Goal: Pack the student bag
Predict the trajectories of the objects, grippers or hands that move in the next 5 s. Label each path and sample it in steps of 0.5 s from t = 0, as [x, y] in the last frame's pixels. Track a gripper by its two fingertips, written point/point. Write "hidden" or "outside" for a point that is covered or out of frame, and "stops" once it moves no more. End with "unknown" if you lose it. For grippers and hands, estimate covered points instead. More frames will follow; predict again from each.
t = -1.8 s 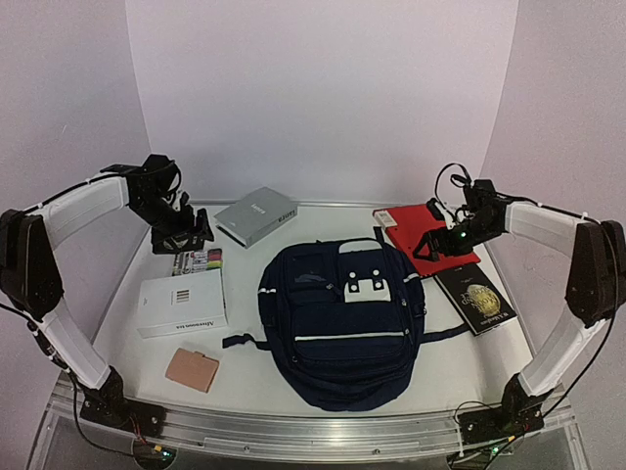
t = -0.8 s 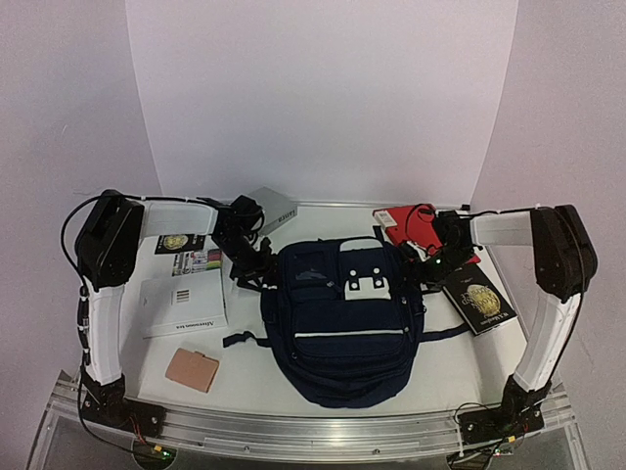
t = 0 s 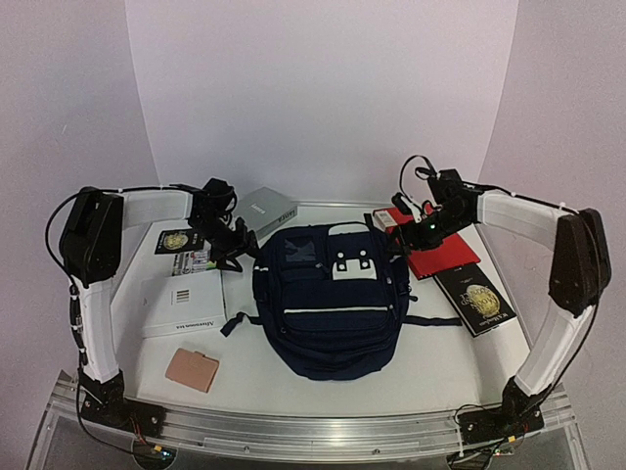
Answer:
navy backpack: [332, 298] [332, 298] [332, 297] [334, 294] [336, 289] [339, 286] [340, 281] [351, 266] [335, 255] [317, 247] [313, 248]
robot's left gripper: [242, 270]/[263, 260] [229, 274]/[254, 259] [219, 270]/[246, 251] [209, 277]/[236, 258] [210, 285]/[236, 266] [210, 282]/[235, 262] [211, 283]/[236, 263] [214, 282]/[238, 262] [239, 281]/[264, 260] [226, 262]/[248, 233] [243, 268]/[263, 244]
robot's right gripper: [384, 252]/[404, 247] [318, 307]/[335, 283] [284, 338]/[302, 312] [297, 313]/[297, 313] [301, 276]/[317, 258] [309, 322]/[320, 299] [315, 301]/[315, 300] [333, 251]/[333, 250] [316, 216]/[317, 215] [283, 202]/[284, 202] [273, 206]/[273, 206]

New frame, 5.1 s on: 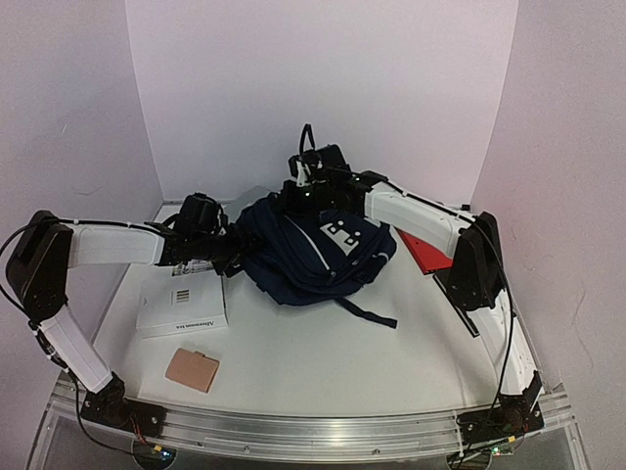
navy backpack: [313, 249] [307, 240] [303, 235] [299, 230] [294, 222] [293, 221] [293, 221] [291, 218] [292, 208] [294, 195] [296, 182]
robot's left gripper: [250, 263]/[265, 245] [253, 237]/[255, 234] [255, 208]/[257, 205] [252, 204]/[254, 201] [251, 184]/[253, 181] [253, 182]/[254, 180] [253, 181]/[254, 178] [251, 182]/[253, 180] [249, 165]/[257, 153] [220, 171]/[239, 152] [242, 231]/[264, 226]
robot's right gripper: [274, 206]/[274, 206] [292, 183]/[318, 188] [299, 232]/[320, 215] [297, 231]/[298, 231] [293, 218]/[309, 211] [299, 220]/[320, 210] [309, 218]/[326, 208] [298, 231]/[307, 224] [303, 206]/[304, 206] [306, 166]/[307, 167] [312, 152]/[313, 154]

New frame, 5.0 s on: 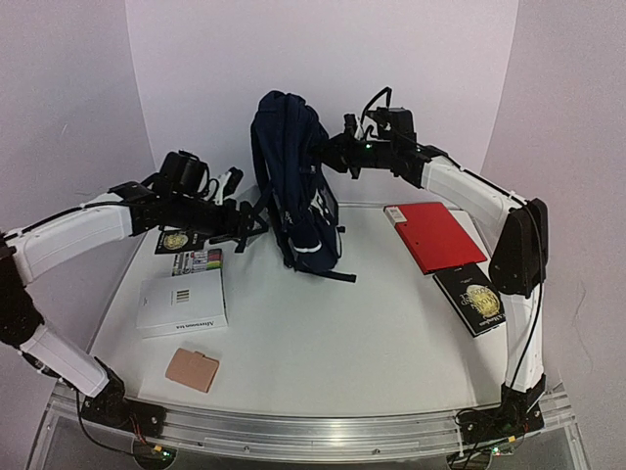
robot's left gripper: [246, 233]/[267, 229] [270, 228]/[285, 228] [279, 227]/[290, 228] [285, 228]/[285, 228] [281, 215]/[281, 215] [270, 209]/[282, 207] [276, 241]/[295, 245] [286, 243]/[300, 248] [292, 233]/[301, 237] [288, 237]/[300, 240] [293, 238]/[296, 239]
robot's right gripper: [312, 152]/[313, 154] [311, 152]/[312, 154] [310, 154]/[311, 156] [311, 155]/[312, 157] [313, 164]/[313, 166] stops

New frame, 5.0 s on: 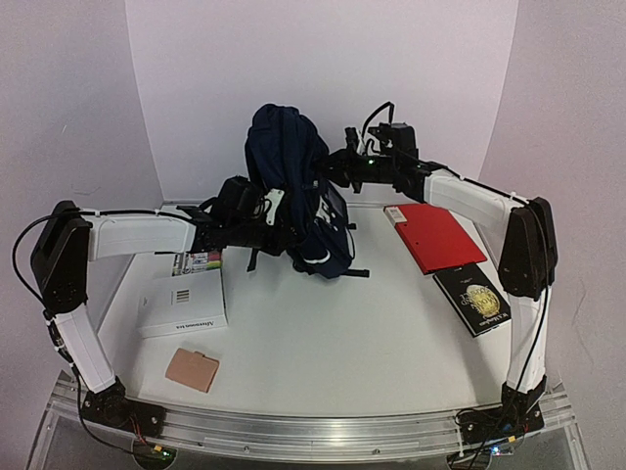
navy backpack: [299, 193] [313, 210] [319, 225] [320, 247] [325, 260] [330, 262] [330, 261] [335, 272] stops
robot's left gripper: [293, 239]/[295, 240] [289, 215]/[292, 216] [268, 189]/[271, 189] [246, 224]/[249, 223] [257, 243]/[260, 242] [265, 246]/[267, 245] [263, 243]/[265, 242] [239, 227]/[239, 227] [245, 253]/[256, 250] [264, 267]/[275, 269] [274, 264]/[281, 266]
robot's right gripper: [315, 167]/[316, 168] [316, 189]/[317, 190] [321, 215]/[323, 215] [329, 255]/[329, 253] [311, 241]/[320, 217] [282, 257]/[289, 245] [285, 255]/[285, 255] [309, 265]/[309, 265] [315, 256]/[315, 256] stops

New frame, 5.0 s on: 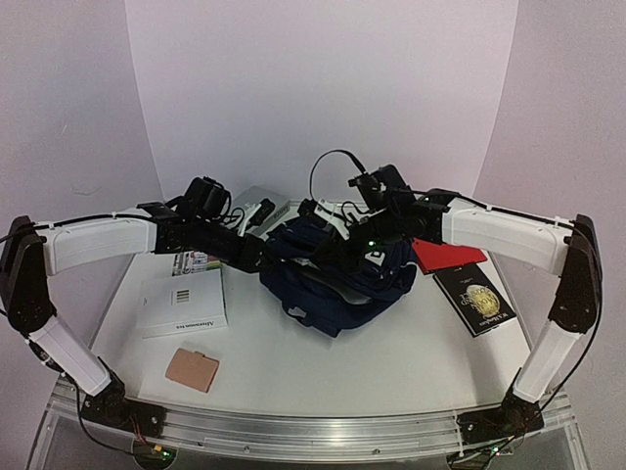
navy backpack: [335, 272] [336, 274] [336, 277] [335, 290] [338, 291] [329, 284] [332, 276] stops
black book with gold emblem: [474, 298] [474, 298] [474, 298] [474, 298] [474, 298] [474, 298] [474, 298] [474, 298] [469, 304] [462, 315] [455, 325]
robot's left gripper: [274, 264]/[281, 266] [275, 267]/[276, 268] [257, 264]/[258, 264] [253, 269]/[254, 269] [260, 264]/[261, 264] [239, 255]/[239, 255] [226, 255]/[244, 251] [239, 236]/[257, 231] stops
robot's right gripper: [313, 258]/[313, 258] [312, 259]/[312, 259] [322, 256]/[322, 256] [339, 254]/[339, 254] [348, 253]/[348, 253] [316, 271]/[316, 271] [328, 270]/[328, 244] [417, 211]/[435, 208] [458, 249]/[483, 251] [459, 275]/[482, 276] [447, 290]/[466, 299]

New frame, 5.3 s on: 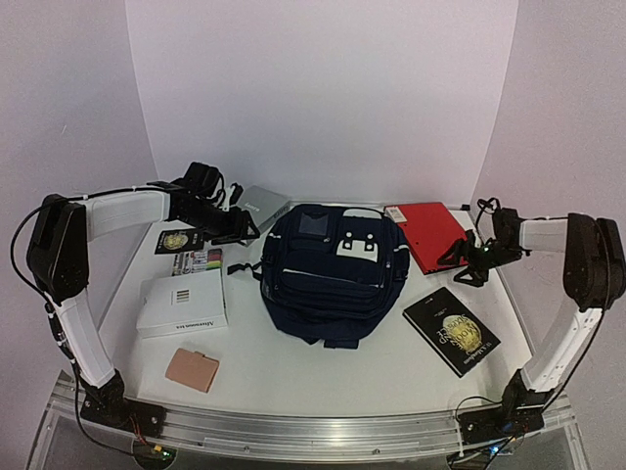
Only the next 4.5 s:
red binder: [434, 236] [434, 236] [434, 236] [434, 235] [434, 234] [432, 233] [433, 224] [416, 200] [379, 201] [348, 230]
robot's left gripper: [240, 239]/[259, 236] [241, 240]/[259, 236] [243, 232]/[261, 228] [242, 232]/[261, 228] [242, 233]/[260, 230] [241, 236]/[260, 232] [244, 232]/[262, 229] [249, 212]/[267, 208] [252, 210]/[271, 204] [267, 226]/[287, 216]
robot's right gripper: [439, 262]/[455, 279] [446, 252]/[447, 273] [444, 249]/[442, 268] [441, 254]/[440, 271] [436, 257]/[436, 268] [433, 256]/[432, 264] [436, 246]/[436, 246] [438, 213]/[438, 213] [394, 221]/[394, 221] [390, 262]/[390, 262]

